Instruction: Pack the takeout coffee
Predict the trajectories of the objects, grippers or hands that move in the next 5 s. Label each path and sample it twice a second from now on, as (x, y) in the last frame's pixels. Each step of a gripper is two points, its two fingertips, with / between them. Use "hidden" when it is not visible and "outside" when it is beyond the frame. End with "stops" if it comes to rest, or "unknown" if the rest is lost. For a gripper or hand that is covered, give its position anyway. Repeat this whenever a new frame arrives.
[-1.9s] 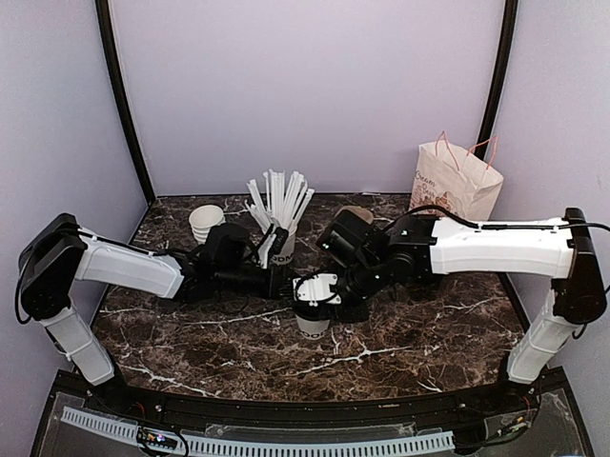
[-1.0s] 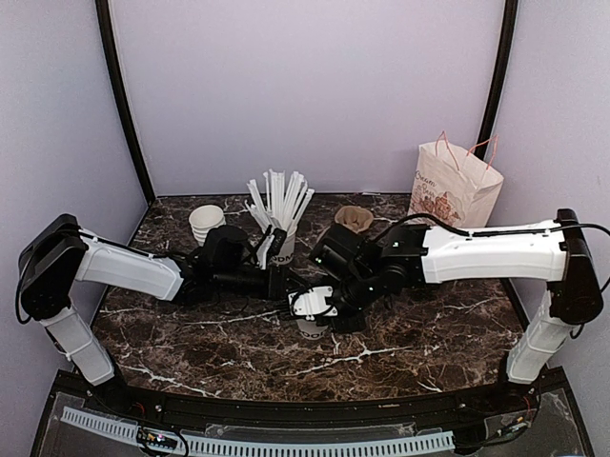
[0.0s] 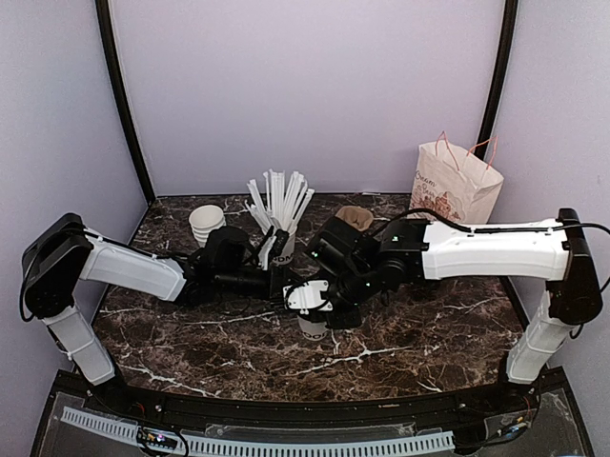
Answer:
robot's left gripper: (301, 289)/(311, 289) (301, 289)/(311, 289) (301, 289)/(311, 289) (298, 292)/(307, 292) (288, 298)/(298, 297) (288, 288)/(302, 286) (293, 293)/(304, 292) (293, 294)/(303, 292) (297, 292)/(304, 291) (297, 284)/(310, 285) (296, 254)/(313, 256)
robot's right gripper: (314, 321)/(313, 313) (310, 319)/(309, 311) (303, 319)/(302, 312) (294, 317)/(294, 312) (330, 327)/(328, 319) (332, 339)/(328, 322) (323, 332)/(320, 315) (317, 334)/(315, 323) (310, 328)/(310, 327) (312, 327)/(311, 323) (317, 324)/(315, 314)

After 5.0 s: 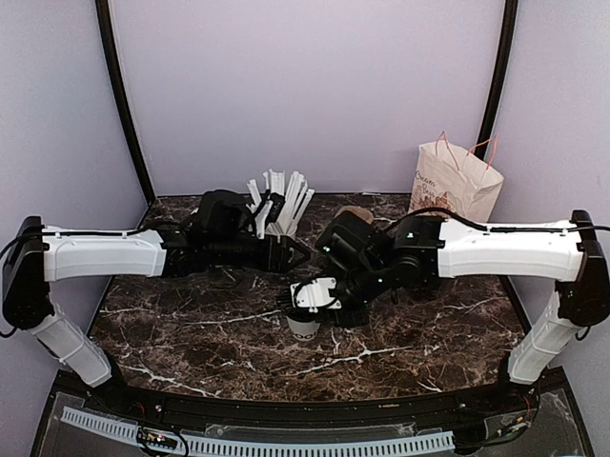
white coffee cup with black lid: (304, 314) (304, 312) (304, 312) (304, 312) (303, 311) (303, 312) (302, 314) (299, 314) (295, 312) (294, 311) (290, 309)
robot's left gripper: (291, 254)/(309, 256) (262, 295)/(286, 291) (266, 291)/(284, 286) (273, 295)/(282, 291) (276, 296)/(284, 293) (278, 298)/(285, 294) (277, 299)/(284, 295) (275, 299)/(281, 296) (270, 304)/(274, 301) (270, 301)/(274, 298) (256, 299)/(268, 293)
robot's right gripper: (319, 319)/(318, 308) (314, 287)/(317, 265) (327, 287)/(332, 271) (336, 309)/(339, 309) (327, 305)/(329, 306) (323, 305)/(327, 308) (320, 312)/(325, 313) (317, 314)/(324, 314) (314, 312)/(323, 311) (313, 309)/(320, 308) (311, 286)/(320, 280)

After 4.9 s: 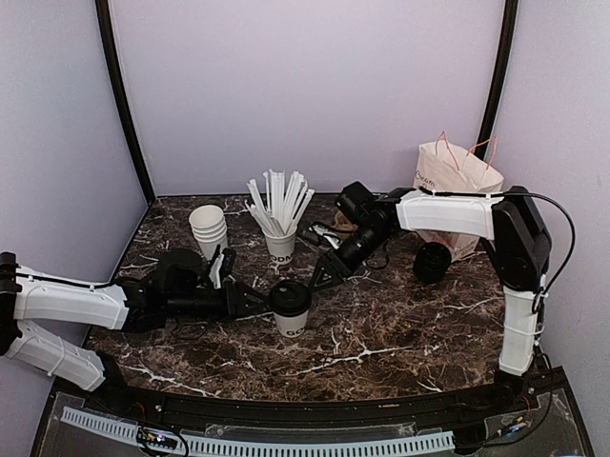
robot's left gripper: (258, 305)/(268, 300) (250, 298)/(265, 292) (262, 303)/(277, 298) (273, 303)/(285, 297) (272, 301)/(286, 295) (275, 258)/(297, 258) (278, 266)/(296, 284) (290, 284)/(307, 306) (288, 272)/(309, 302) (281, 279)/(303, 310) (284, 283)/(302, 306)
robot's right gripper: (311, 290)/(319, 284) (315, 290)/(323, 284) (312, 291)/(320, 286) (310, 293)/(317, 292) (309, 292)/(316, 290) (312, 269)/(317, 261) (379, 272)/(381, 249) (377, 277)/(379, 255) (378, 276)/(381, 254) (384, 268)/(389, 248) (385, 270)/(390, 251)

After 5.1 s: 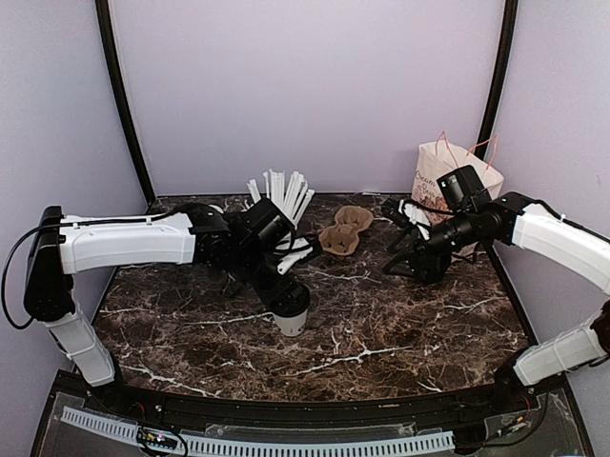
white coffee cup with black lid: (290, 309) (208, 279) (165, 273) (159, 272) stops
white paper bag with orange handles: (454, 199) (454, 199) (454, 199) (454, 199) (454, 199) (454, 199) (453, 199) (449, 196) (445, 137) (387, 221) (319, 280)
robot's left gripper: (282, 282)/(300, 305) (191, 256)/(216, 269) (138, 254)/(163, 254) (138, 255)/(170, 254) (132, 225)/(162, 222) (135, 219)/(167, 213) (151, 214)/(172, 209) (165, 216)/(183, 211) (157, 189)/(178, 184) (154, 171)/(173, 169) (159, 167)/(180, 173)
robot's right gripper: (385, 270)/(390, 251) (385, 268)/(390, 249) (389, 256)/(395, 236) (417, 213)/(427, 193) (457, 182)/(472, 171) (492, 134)/(512, 131) (484, 154)/(497, 154) (475, 165)/(476, 165) (482, 111)/(482, 111) (407, 194)/(407, 194) (318, 241)/(317, 240)

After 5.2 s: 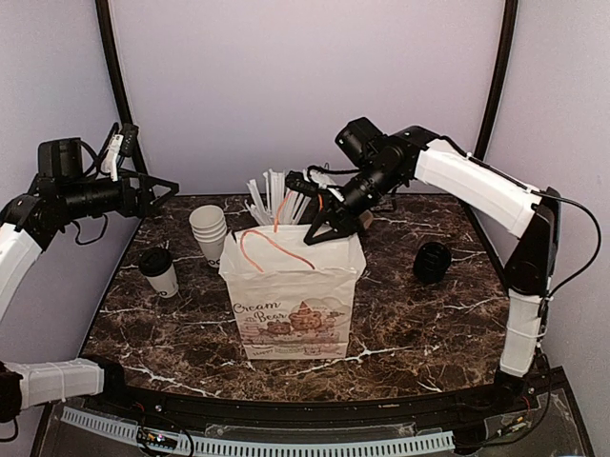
brown cardboard cup carrier: (345, 230) (345, 230) (345, 230) (345, 230) (344, 234) (347, 239) (353, 243) (358, 247) stops
robot's left gripper: (156, 180)/(178, 187) (172, 179)/(186, 182) (179, 181)/(191, 182) (178, 181)/(190, 182) (180, 189)/(191, 190) (182, 196)/(193, 196) (183, 198)/(194, 199) stops
robot's right gripper: (307, 242)/(306, 236) (356, 188)/(354, 173) (365, 202)/(366, 201) (358, 213)/(358, 213) (360, 227)/(360, 227) (363, 241)/(363, 241) (364, 258)/(365, 258) (355, 246)/(359, 237) (355, 254)/(354, 241) (355, 261)/(354, 248) (353, 259)/(352, 247)

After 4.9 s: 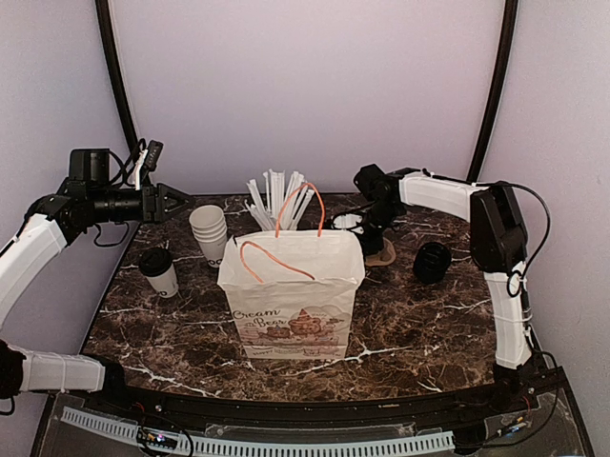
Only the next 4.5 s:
brown cardboard cup carrier: (358, 248) (358, 248) (358, 247) (360, 248) (361, 249) (367, 237) (366, 172) (337, 152) (295, 203) (292, 234)
robot's left gripper: (185, 201)/(195, 201) (186, 201)/(195, 201) (186, 202)/(196, 202) (187, 203)/(196, 203) (187, 203)/(196, 203) (190, 204)/(198, 205) (206, 213)/(213, 213) (213, 218)/(221, 217) (211, 216)/(219, 216) (211, 221)/(220, 221)
robot's right gripper: (353, 259)/(352, 247) (351, 257)/(351, 245) (349, 253)/(349, 241) (353, 259)/(353, 247) (355, 260)/(355, 250) (361, 242)/(361, 232) (370, 176)/(371, 164) (351, 145)/(347, 132) (298, 208)/(293, 196) (292, 243)/(288, 231)

